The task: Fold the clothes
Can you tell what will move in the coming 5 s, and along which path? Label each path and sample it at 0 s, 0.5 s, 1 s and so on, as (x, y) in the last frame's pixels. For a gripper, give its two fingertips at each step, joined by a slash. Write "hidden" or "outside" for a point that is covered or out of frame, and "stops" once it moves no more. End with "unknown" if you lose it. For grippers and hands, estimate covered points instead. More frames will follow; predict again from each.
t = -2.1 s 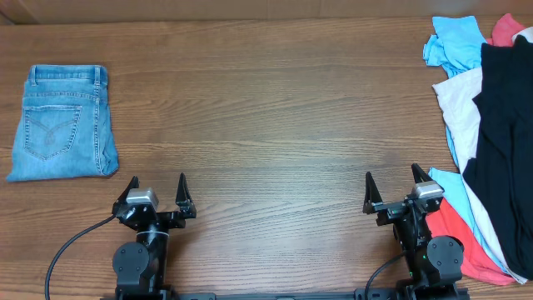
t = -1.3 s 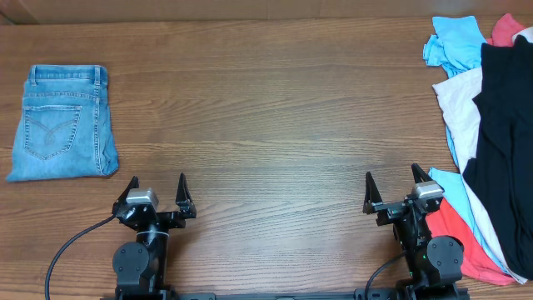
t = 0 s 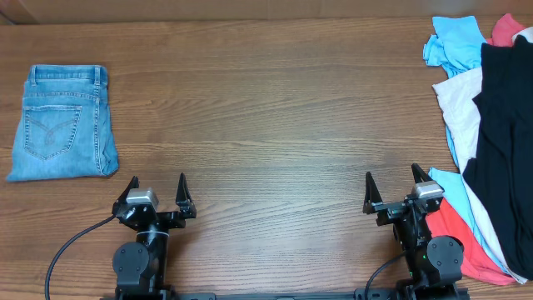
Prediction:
robot's left gripper: (136, 180)/(180, 175) (137, 180)/(180, 175) (138, 182)/(180, 177) (128, 171)/(174, 164) (125, 150)/(172, 140) (123, 142)/(172, 133) stops
robot's right gripper: (368, 174)/(412, 165) (368, 174)/(411, 165) (370, 174)/(411, 169) (387, 153)/(432, 156) (402, 122)/(449, 131) (509, 128)/outside outside outside outside outside outside

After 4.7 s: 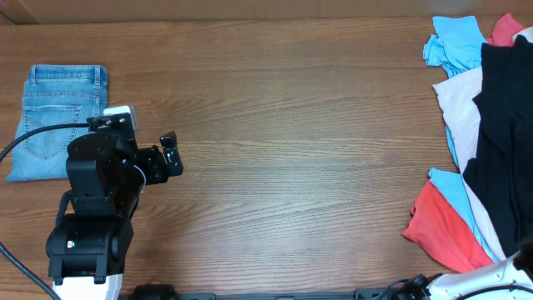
black t-shirt: (508, 148) (506, 141) (466, 121) (433, 127) (400, 133) (386, 135) (386, 135) (386, 135) (384, 128) (370, 115) (318, 95)
robot's left gripper: (123, 143)/(171, 133) (123, 141)/(171, 132) (126, 141)/(173, 131) (126, 138)/(173, 128) (141, 120)/(186, 113) (234, 93)/(271, 97) (281, 86)/(312, 89) (301, 103)/(320, 105) (308, 92)/(308, 92) (241, 28)/(241, 28) (160, 36)/(193, 22)
robot's right gripper: outside (524, 129)/(525, 130) (370, 112)/(373, 113) (288, 140)/(296, 139) (330, 126)/(344, 127) (400, 138)/(424, 151) (410, 144)/(434, 158) stops

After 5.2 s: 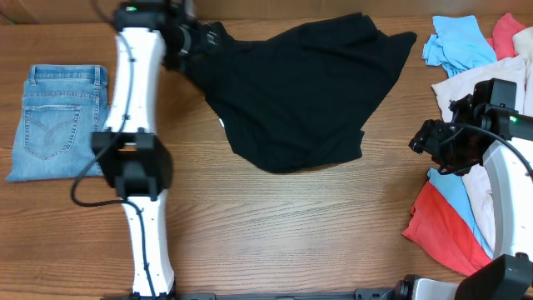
black t-shirt: (297, 88) (295, 88) (295, 88) (295, 88) (294, 88) (288, 91) (280, 99) (273, 105) (271, 106) (269, 113) (271, 121)
robot's left gripper: (192, 61)/(226, 49) (272, 113)/(307, 125) (294, 151)/(319, 172) (300, 164)/(306, 169) (285, 171)/(285, 172) (258, 164)/(258, 164) (219, 163)/(219, 163) (184, 167)/(185, 167) stops
robot's right gripper: (410, 145)/(434, 158) (411, 146)/(436, 159) (415, 147)/(440, 160) (426, 149)/(452, 164) (426, 148)/(453, 165) (426, 146)/(453, 163) (423, 145)/(449, 161) (390, 140)/(415, 152) (370, 153)/(380, 157) (382, 174)/(382, 174) (384, 125)/(400, 130)

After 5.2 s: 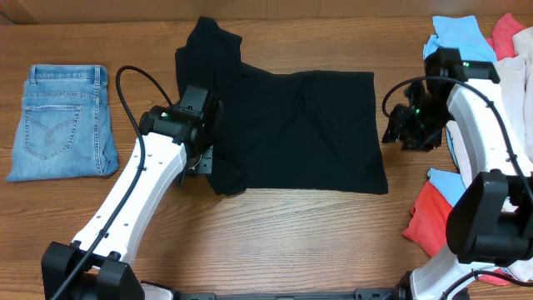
robot's left gripper: (184, 165)/(187, 165) (182, 166)/(188, 166) (181, 179)/(203, 177) (182, 180)/(205, 170) (181, 176)/(201, 163) (188, 170)/(206, 158) (190, 170)/(205, 159) (197, 166)/(198, 166) (192, 167)/(193, 167) stops
robot's right gripper: (384, 145)/(401, 151) (376, 187)/(394, 193) (372, 181)/(390, 187) (370, 179)/(388, 185) (370, 179)/(388, 185) (370, 179)/(388, 186) (370, 179)/(388, 186) (370, 179)/(388, 186) (371, 179)/(387, 185) (374, 184)/(393, 192) (376, 189)/(380, 191)

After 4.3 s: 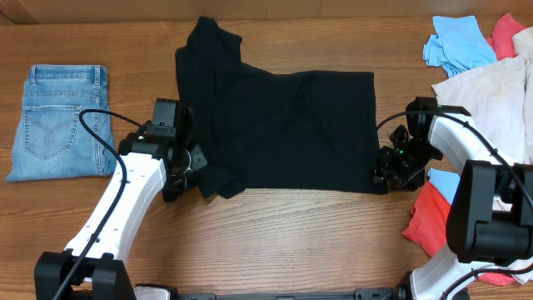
black t-shirt: (272, 124) (271, 125) (270, 126) (259, 105) (250, 88) (253, 116) (280, 64) (279, 15) (298, 82) (298, 91) (295, 106)
robot's left gripper: (191, 165)/(191, 165) (191, 165)/(191, 165) (190, 165)/(190, 165) (119, 73)/(119, 72) (62, 51)/(62, 51) (71, 32)/(71, 32) outside outside (202, 115)/(202, 115) (197, 153)/(197, 153) (183, 173)/(183, 173)
robot's right gripper: (372, 183)/(390, 190) (373, 187)/(391, 195) (376, 191)/(376, 191) (418, 97)/(418, 97) (456, 70)/(456, 71) (460, 50)/(461, 50) outside (455, 9)/(455, 9) (424, 118)/(424, 118) (432, 152)/(433, 152) (417, 181)/(418, 181)

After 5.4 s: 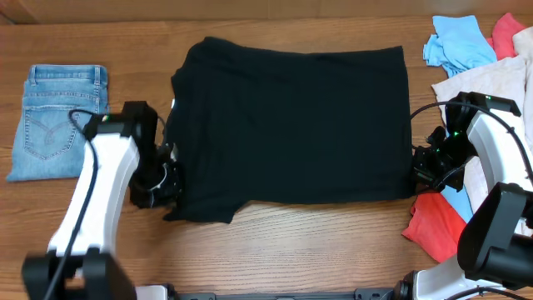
black t-shirt: (289, 127) (287, 120) (287, 113) (291, 112) (291, 112) (291, 112) (291, 112) (290, 112) (288, 113) (285, 122) (281, 134)
robot's left gripper: (178, 204)/(178, 204) (168, 189)/(168, 189) (177, 141)/(177, 141) (183, 126)/(183, 126) (182, 121)/(184, 120) (172, 119)/(186, 113) (173, 156)/(189, 148) (171, 169)/(189, 161) (170, 170)/(174, 168) (157, 175)/(157, 175) (152, 196)/(152, 196)
robot's right gripper: (414, 193)/(414, 193) (414, 181)/(415, 181) (415, 147)/(415, 148) (415, 140)/(416, 141) (406, 133)/(407, 133) (399, 122)/(416, 129) (397, 134)/(416, 141) (394, 153)/(410, 159) (403, 155)/(403, 155) (404, 162)/(405, 163) (402, 183)/(404, 185)

